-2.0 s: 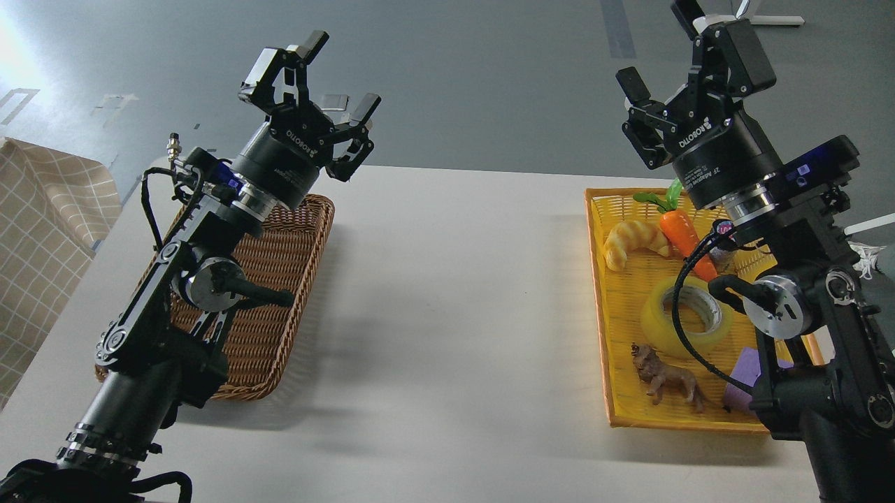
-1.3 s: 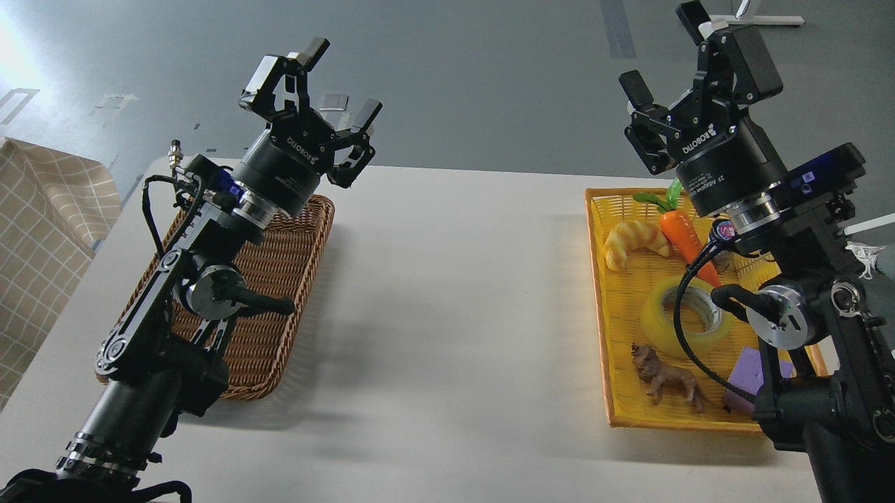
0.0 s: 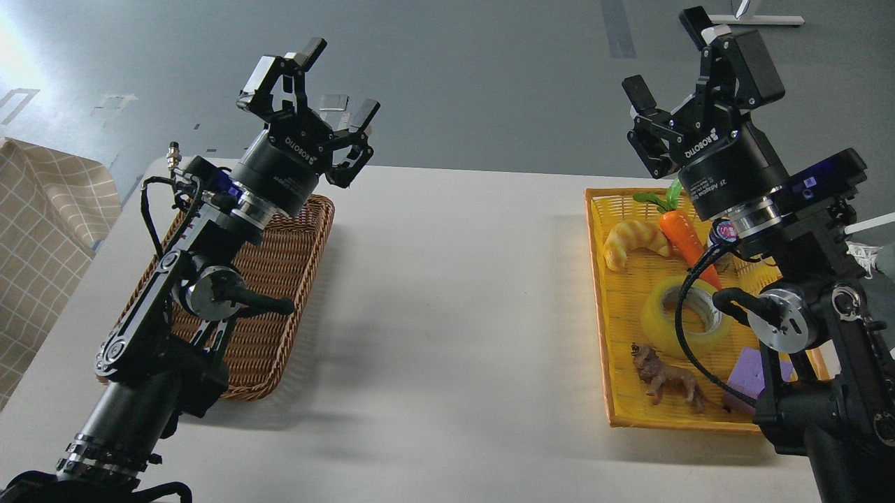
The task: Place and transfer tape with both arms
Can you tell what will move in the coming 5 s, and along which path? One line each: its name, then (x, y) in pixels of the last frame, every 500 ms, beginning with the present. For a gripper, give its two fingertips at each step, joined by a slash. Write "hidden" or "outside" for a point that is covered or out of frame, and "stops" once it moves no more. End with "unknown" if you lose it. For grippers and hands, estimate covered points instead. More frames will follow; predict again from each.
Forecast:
robot's left gripper: (319, 42)/(370, 98) (318, 42)/(369, 98) (313, 40)/(365, 96) (312, 44)/(364, 99) (311, 54)/(361, 109) (312, 54)/(362, 109) (323, 63)/(373, 116) (316, 61)/(365, 114) (310, 67)/(359, 119) (305, 70)/(354, 122) (296, 75)/(345, 126)
robot's right gripper: (690, 10)/(632, 74) (690, 10)/(632, 74) outside/(652, 60) (723, 52)/(729, 90) (772, 106)/(793, 121) (866, 174)/(890, 186) (806, 243)/(866, 247) (713, 273)/(755, 279) (737, 273)/(784, 283) (730, 263)/(778, 268) (683, 292)/(728, 291)

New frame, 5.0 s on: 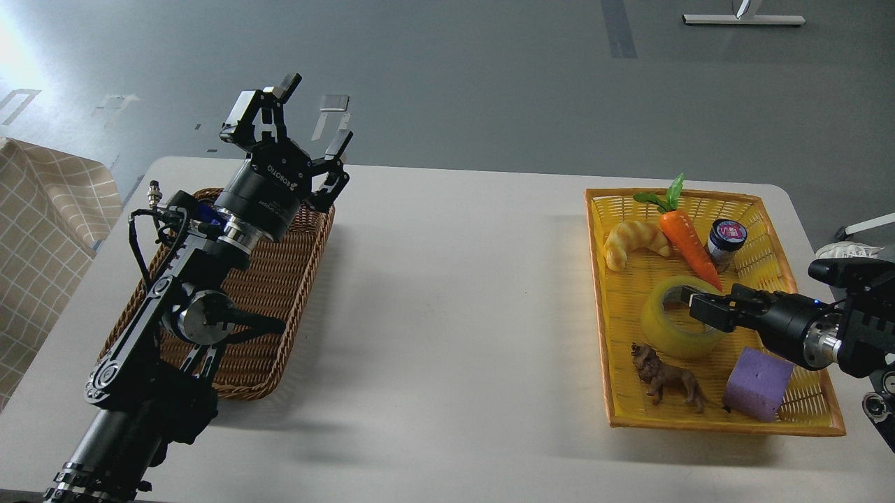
yellow tape roll: (687, 316) (687, 316) (687, 316) (687, 316) (687, 316) (687, 316) (689, 317) (688, 316) (687, 304) (663, 252) (559, 197)
robot's left gripper: (294, 77)/(343, 128) (292, 78)/(342, 129) (291, 82)/(341, 132) (290, 81)/(340, 132) (290, 80)/(340, 131) (290, 77)/(341, 127) (287, 75)/(338, 126) (283, 74)/(333, 126) stops
robot's right gripper: (682, 292)/(727, 291) (704, 300)/(750, 294) (700, 295)/(738, 291) (692, 300)/(724, 298) (691, 303)/(716, 301) (695, 307)/(718, 305) (705, 307)/(722, 306) (702, 307)/(716, 306) (700, 293)/(713, 292) (712, 228)/(724, 225) (583, 182)/(593, 177)

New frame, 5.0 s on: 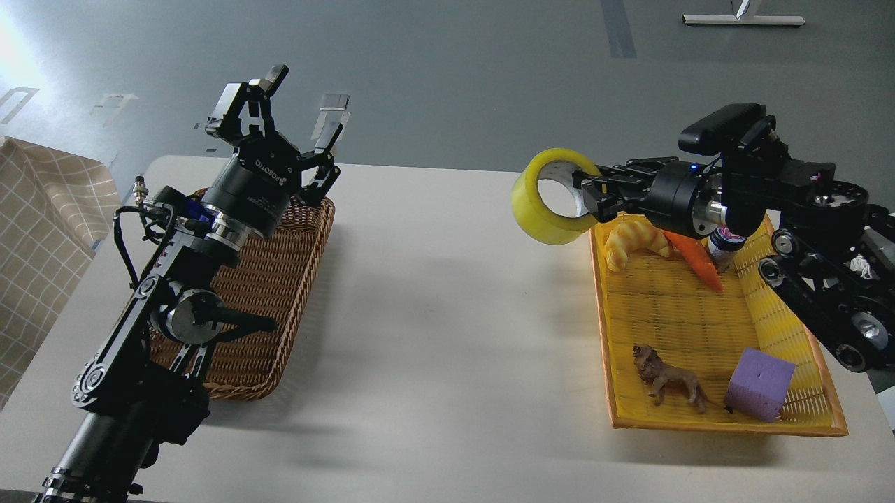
yellow tape roll: (557, 196) (478, 239) (436, 283) (449, 298) (453, 306) (456, 310) (446, 298) stops
robot's left gripper: (282, 69)/(333, 121) (272, 67)/(325, 119) (252, 61)/(310, 111) (238, 63)/(297, 112) (231, 69)/(291, 117) (231, 74)/(291, 122) (228, 74)/(288, 122) (230, 68)/(290, 117) (239, 39)/(300, 91) (240, 17)/(304, 72) (332, 18)/(358, 72)
robot's right gripper: (579, 181)/(588, 176) (461, 217)/(469, 214) (449, 267)/(456, 264) (462, 283)/(469, 279) (466, 292)/(474, 289) (464, 290)/(481, 284) (469, 234)/(512, 228) (460, 101)/(508, 101) outside/(630, 6) outside outside

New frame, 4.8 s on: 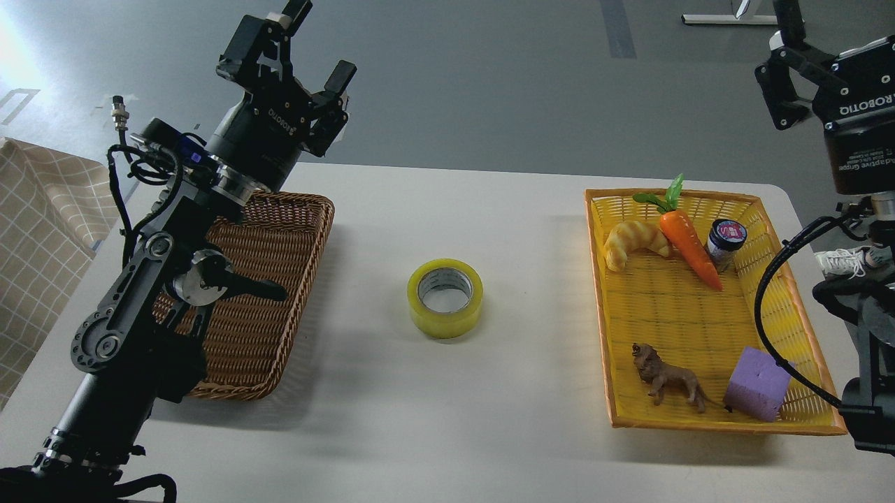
robot's left gripper: outside/(338, 58) (461, 101)/(438, 125) (420, 169)/(378, 182) (410, 207)/(359, 209) (429, 232)/(378, 229) (434, 258)/(384, 251) (445, 267)/(395, 258) (446, 282)/(397, 270) (441, 286)/(403, 276) (432, 285)/(409, 279) (426, 283)/(420, 282)
robot's right gripper: outside outside outside outside outside outside outside outside/(774, 8) outside/(771, 25) outside/(767, 41) (869, 3)/(761, 63)

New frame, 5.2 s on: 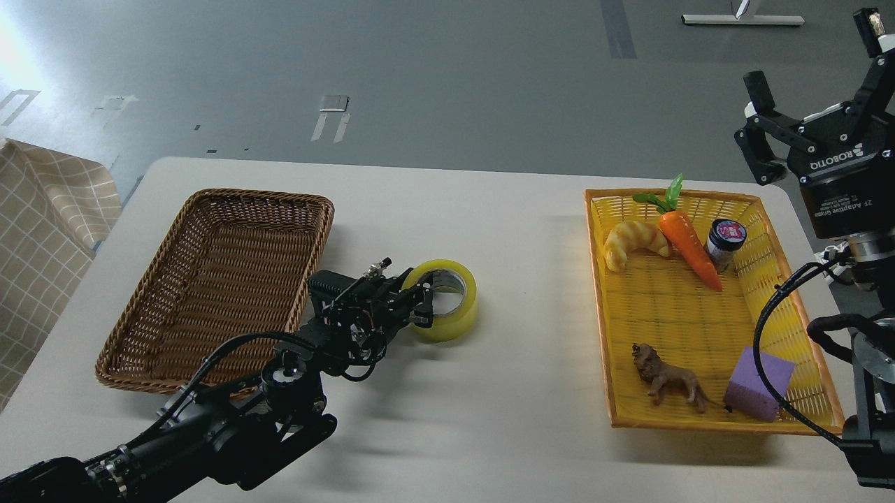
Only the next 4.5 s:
yellow tape roll: (439, 299) (440, 272) (392, 201) (296, 190) (248, 225) (224, 253) (223, 274) (238, 285) stops
robot's left gripper: (425, 283)/(420, 282) (425, 258)/(420, 256) (391, 184)/(385, 181) (276, 155)/(270, 151) (213, 197)/(205, 193) (200, 229)/(191, 225) (215, 264)/(175, 246) (223, 272)/(175, 254) (225, 134)/(191, 152) (266, 9)/(303, 68)
robot's right gripper: (866, 10)/(759, 68) (858, 15)/(754, 72) (843, 21)/(744, 77) (832, 25)/(735, 81) (807, 36)/(716, 91) (797, 42)/(707, 97) (788, 47)/(702, 102) (785, 59)/(701, 113) (786, 52)/(699, 106) (761, 61)/(679, 115)

